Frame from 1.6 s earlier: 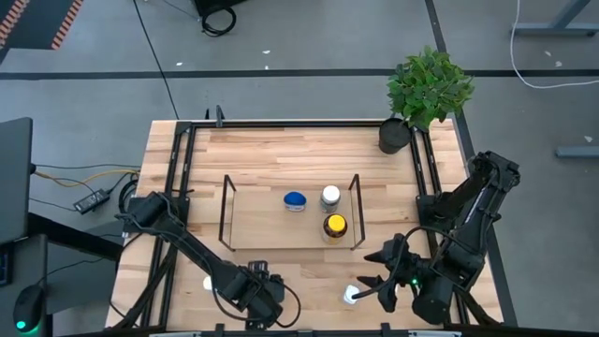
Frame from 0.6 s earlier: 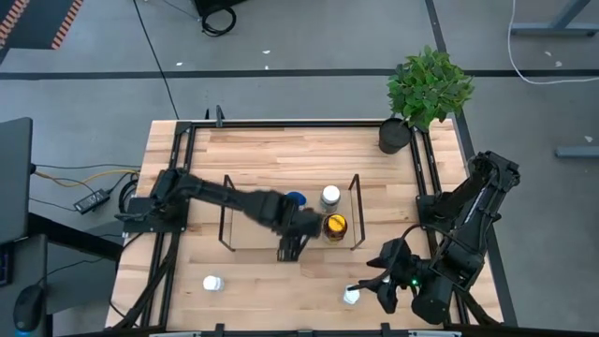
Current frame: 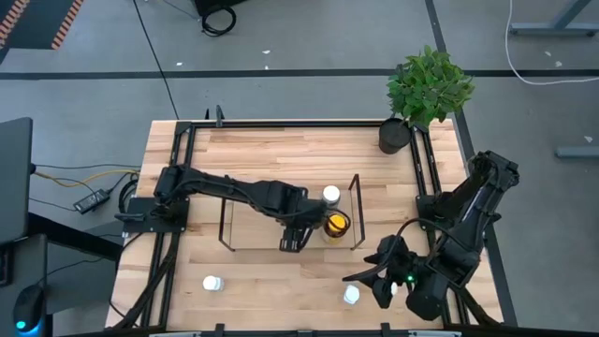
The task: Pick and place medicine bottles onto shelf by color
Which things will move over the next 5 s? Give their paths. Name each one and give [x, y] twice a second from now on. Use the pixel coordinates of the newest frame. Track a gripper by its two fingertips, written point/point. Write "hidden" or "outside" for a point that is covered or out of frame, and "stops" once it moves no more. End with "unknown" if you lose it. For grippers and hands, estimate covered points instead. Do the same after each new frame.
white bottle with blue label: [213, 283] [213, 283] [213, 283] [213, 283] hidden [213, 283] [213, 283] [213, 283] [216, 283] [207, 249] [207, 249]
robot's left gripper: [303, 219]/[301, 233] [301, 221]/[300, 237] [300, 220]/[298, 240] [274, 227]/[274, 250] [231, 283]/[230, 309] [194, 295]/[198, 319] [191, 273]/[197, 291] [206, 284]/[206, 285] [211, 287]/[211, 287] [217, 297]/[217, 297] [189, 263]/[189, 264]

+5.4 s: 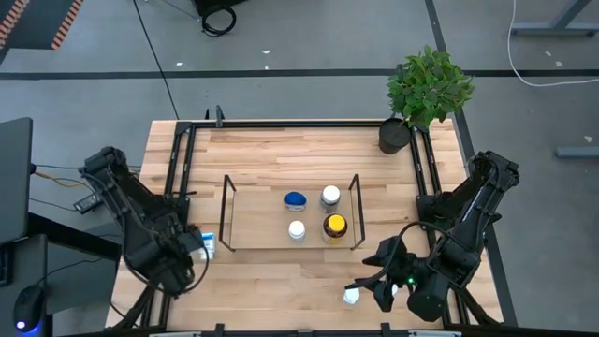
white bottle with blue label: [207, 249] [208, 251] [210, 252] [211, 258] [214, 273] [215, 272] [215, 268] [216, 269] [220, 272] hidden hidden
robot's left gripper: [182, 238]/[188, 256] [190, 231]/[203, 249] [199, 228]/[204, 250] [209, 250]/[210, 269] [220, 282]/[220, 299] [205, 272]/[215, 279] [208, 276]/[219, 280] [205, 269]/[218, 274] [201, 270]/[222, 279] [212, 276]/[229, 290] [211, 284]/[222, 296]
robot's right gripper: [355, 280]/[363, 263] [352, 276]/[360, 259] [352, 278]/[361, 261] [345, 268]/[355, 252] [345, 268]/[354, 252] [345, 276]/[354, 260] [353, 289]/[360, 272] [363, 301]/[369, 284] stops

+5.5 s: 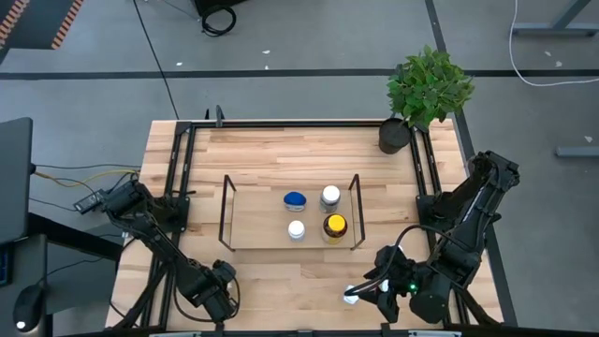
white bottle with blue label: hidden [222, 276] [222, 276] [223, 276] [225, 275] [226, 273] hidden [321, 276] [337, 270] [346, 271] [353, 268]
robot's left gripper: [214, 295]/[219, 299] [207, 297]/[219, 312] [206, 287]/[193, 308] [230, 275]/[212, 290] [234, 268]/[215, 280] [232, 270]/[221, 277] [272, 285]/[268, 295] [324, 266]/[325, 279] [331, 264]/[333, 278] [344, 265]/[346, 280] [350, 264]/[352, 280]
robot's right gripper: [359, 296]/[365, 278] [357, 294]/[363, 275] [357, 294]/[363, 275] [355, 291]/[361, 273] [355, 292]/[361, 274] [355, 293]/[361, 274] [354, 291]/[360, 272] [346, 303]/[346, 279] [344, 285]/[347, 260] stops

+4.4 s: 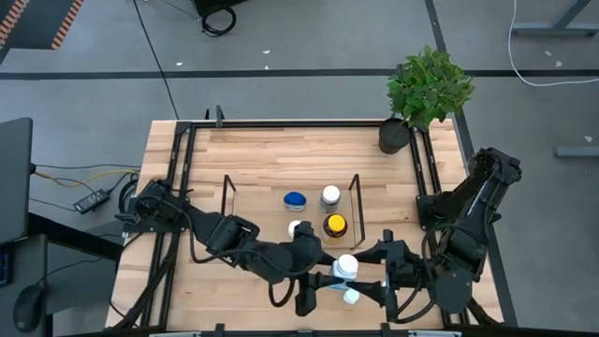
white bottle with blue label: [343, 271] [352, 269] [353, 266] [350, 266] [343, 268] [331, 262] [321, 251] stops
robot's left gripper: [341, 265]/[342, 279] [350, 264]/[351, 280] [349, 262]/[350, 279] [339, 248]/[340, 279] [324, 243]/[322, 274] [325, 233]/[324, 263] [321, 232]/[319, 259] [317, 233]/[316, 255] [319, 235]/[318, 252] [321, 235]/[320, 253] [322, 240]/[320, 257]
robot's right gripper: [345, 281]/[347, 257] [344, 281]/[345, 260] [343, 277]/[344, 263] [342, 276]/[343, 262] [338, 285]/[338, 271] [326, 273]/[325, 260] [319, 264]/[319, 251] stops

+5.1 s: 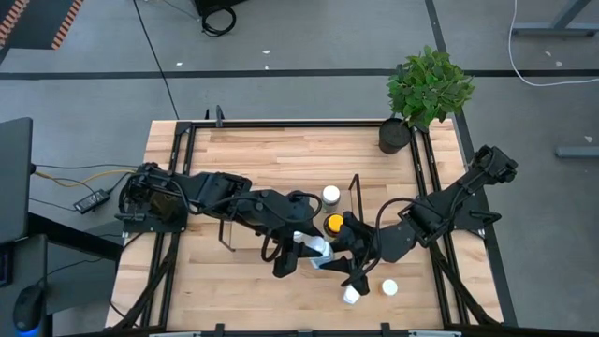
white bottle with blue label: [320, 252] [320, 254] [320, 256] [316, 250] [293, 235] [274, 208] hidden hidden hidden hidden hidden
robot's left gripper: [322, 240]/[320, 258] [323, 250]/[321, 266] [323, 249]/[321, 264] [314, 236]/[313, 251] [288, 227]/[287, 241] [268, 197]/[268, 210] [249, 192]/[249, 203] [259, 191]/[259, 202] stops
robot's right gripper: [318, 263]/[318, 251] [319, 265]/[319, 253] [320, 266]/[319, 254] [322, 266]/[322, 252] [322, 262]/[322, 247] [318, 255]/[320, 240] [317, 252]/[319, 238] [313, 243]/[316, 230] stops

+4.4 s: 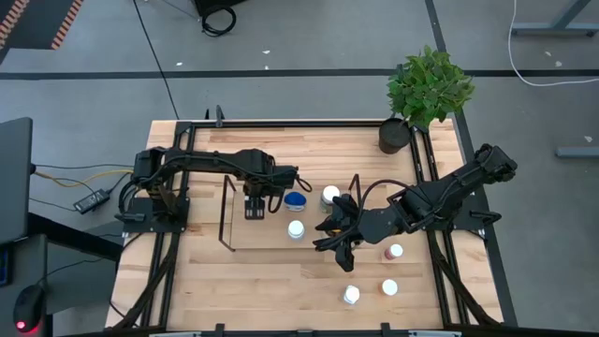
robot's left gripper: [256, 191]/[256, 205] [253, 189]/[254, 206] [274, 184]/[277, 203] [290, 210]/[295, 232] [309, 249]/[314, 273] [320, 259]/[325, 282] [335, 278]/[338, 302] [345, 287]/[347, 312] [350, 283]/[349, 308] [344, 293]/[342, 318] [338, 292]/[336, 316]
robot's right gripper: [313, 243]/[316, 229] [313, 243]/[316, 229] [318, 249]/[321, 237] [354, 280]/[359, 268] [374, 301]/[379, 285] [390, 295]/[402, 277] [398, 311]/[414, 298] [396, 300]/[412, 286] [385, 300]/[403, 287] [384, 292]/[401, 283] [385, 291]/[398, 284]

